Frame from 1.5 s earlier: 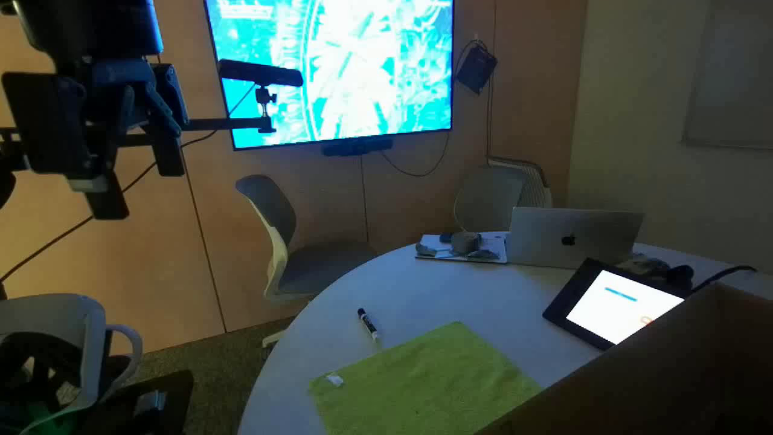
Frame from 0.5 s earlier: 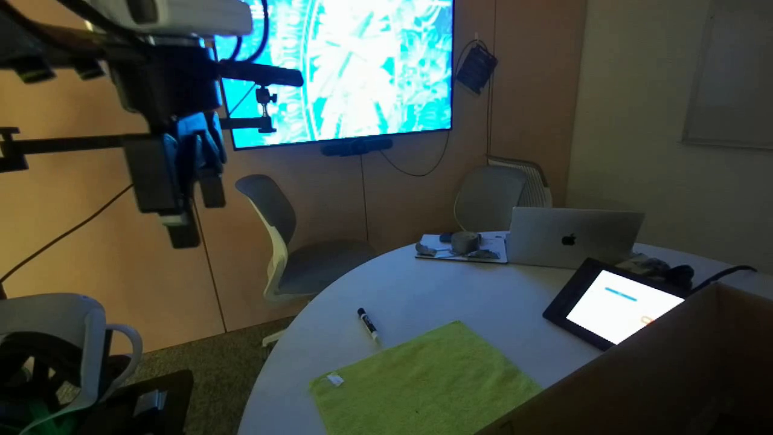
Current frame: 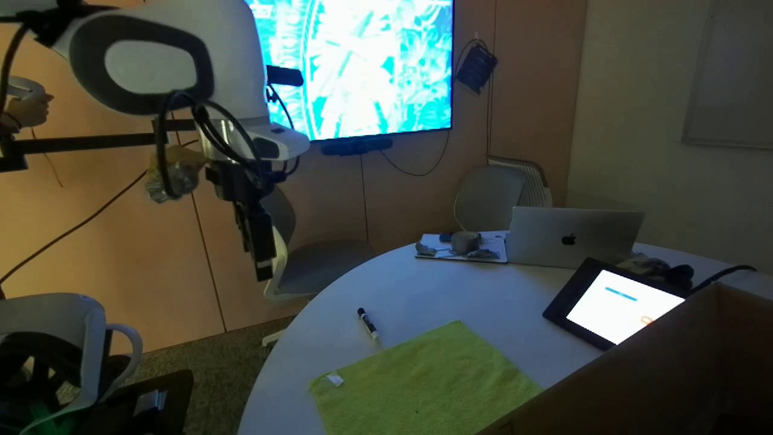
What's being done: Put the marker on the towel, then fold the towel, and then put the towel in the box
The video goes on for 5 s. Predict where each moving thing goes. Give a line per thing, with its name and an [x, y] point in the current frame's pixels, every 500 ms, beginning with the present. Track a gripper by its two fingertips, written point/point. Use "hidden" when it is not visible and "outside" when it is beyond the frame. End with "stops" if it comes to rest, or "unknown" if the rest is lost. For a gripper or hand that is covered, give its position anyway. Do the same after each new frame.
gripper: [267, 277]/[254, 251] [289, 290]/[266, 268] [310, 293]/[282, 275] [330, 303]/[295, 293] [348, 307]/[311, 306] [371, 307]/[335, 308] [389, 320]/[354, 319] [392, 325]/[358, 324] [391, 324]/[356, 323] [376, 324]/[357, 324] [358, 324]/[353, 324]

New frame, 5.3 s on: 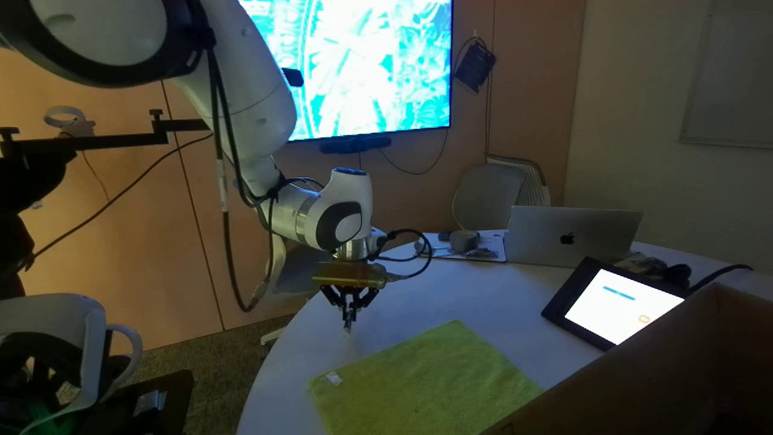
black and white marker: [349, 317] [372, 306] [397, 347] [422, 386] [430, 406] stops
gripper: [354, 317]/[348, 317] [376, 304]/[371, 303] [408, 342]/[402, 339] [430, 386]/[426, 381] [436, 411]/[434, 405] [435, 410]/[428, 391] [446, 398]/[434, 363] outside/[412, 399] outside/[382, 408] outside/[382, 429] outside

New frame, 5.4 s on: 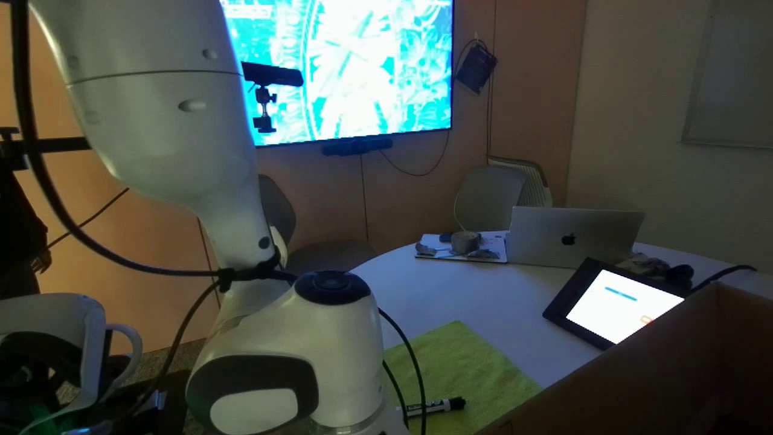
yellow-green towel: [423, 389] [423, 389] [423, 389] [423, 389] [423, 389] [424, 391] [424, 391] [420, 386] [414, 380] [402, 378] [386, 378]
gripper: outside outside outside outside outside outside outside outside [375, 386]/[374, 382] [319, 377]/[317, 372] [313, 396]/[302, 368]

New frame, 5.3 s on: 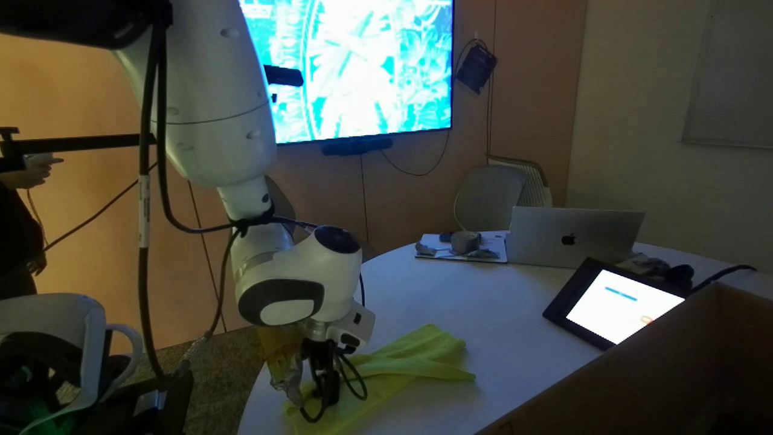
yellow-green towel: [377, 378] [377, 378] [377, 378] [377, 378] [377, 378] [377, 378] [382, 375] [392, 368] [408, 355] [417, 346] [418, 342]
gripper: [319, 397]/[303, 360] [313, 385]/[297, 348] [305, 391]/[292, 351] [310, 415]/[298, 372] outside/[301, 393] outside/[300, 408] [307, 427]/[305, 420] [320, 403]/[318, 398] [343, 359]/[341, 355] [357, 332]/[355, 329] [361, 314]/[358, 311]

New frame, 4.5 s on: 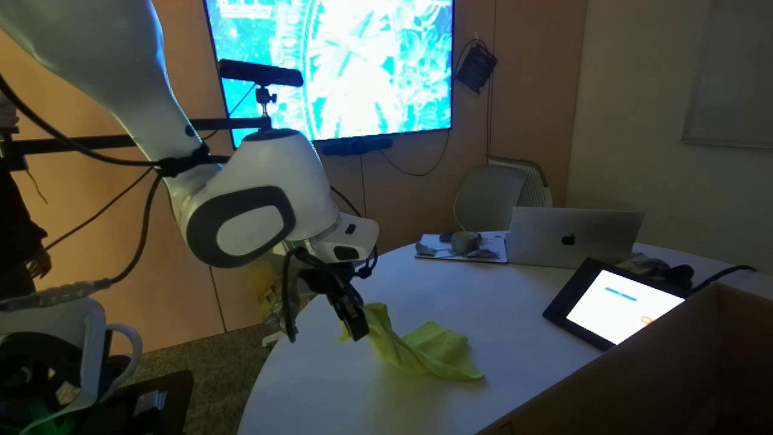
yellow-green towel: [417, 347] [418, 342] [422, 340] [430, 347] [442, 351] [455, 355] [463, 356] [463, 356] [463, 358] [465, 362] [465, 365]
gripper: [357, 334]/[354, 330] [361, 315]/[358, 312] [376, 307]/[373, 303] [396, 320]/[393, 317] [413, 336]/[411, 333] [429, 324]/[427, 322] [444, 315]/[433, 303] [441, 324]/[420, 299] [441, 340]/[418, 313] [451, 355]/[424, 329] [456, 362]/[425, 339]

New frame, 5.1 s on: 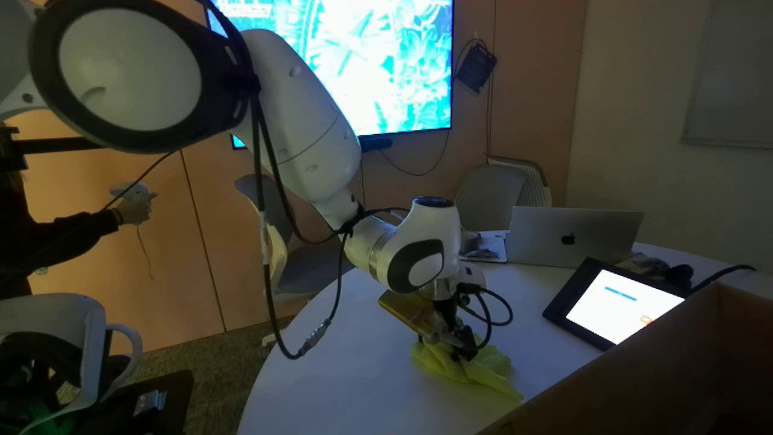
yellow-green towel: [465, 365] [465, 366] [463, 369] [467, 365] [472, 359] [492, 344] [579, 307] [654, 321] [675, 384] [684, 423] hidden
gripper: [456, 364]/[425, 342] [456, 369]/[426, 347] [448, 363]/[434, 353] [441, 372]/[440, 371] [455, 352]/[453, 351] [487, 317]/[484, 315] [586, 249]/[582, 248] [678, 245]/[673, 243] [723, 401]/[717, 394] outside outside/[688, 403]

